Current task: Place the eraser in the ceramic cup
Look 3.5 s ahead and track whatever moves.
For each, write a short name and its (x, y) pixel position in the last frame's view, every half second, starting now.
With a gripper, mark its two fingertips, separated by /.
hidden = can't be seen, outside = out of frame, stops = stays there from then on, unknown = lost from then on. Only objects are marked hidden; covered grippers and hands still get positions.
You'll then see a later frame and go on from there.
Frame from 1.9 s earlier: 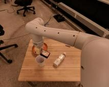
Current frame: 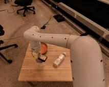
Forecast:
black eraser with label: (42, 58) (42, 58) (41, 58) (40, 58) (39, 57) (39, 57) (39, 57) (38, 58)
robot's right gripper: (37, 56)/(38, 55) (37, 56)/(38, 55) (37, 56)/(37, 56) (35, 56)/(35, 55) (34, 54)/(34, 54) (32, 56)/(33, 53) (32, 58)/(35, 50) (32, 57)/(34, 52)

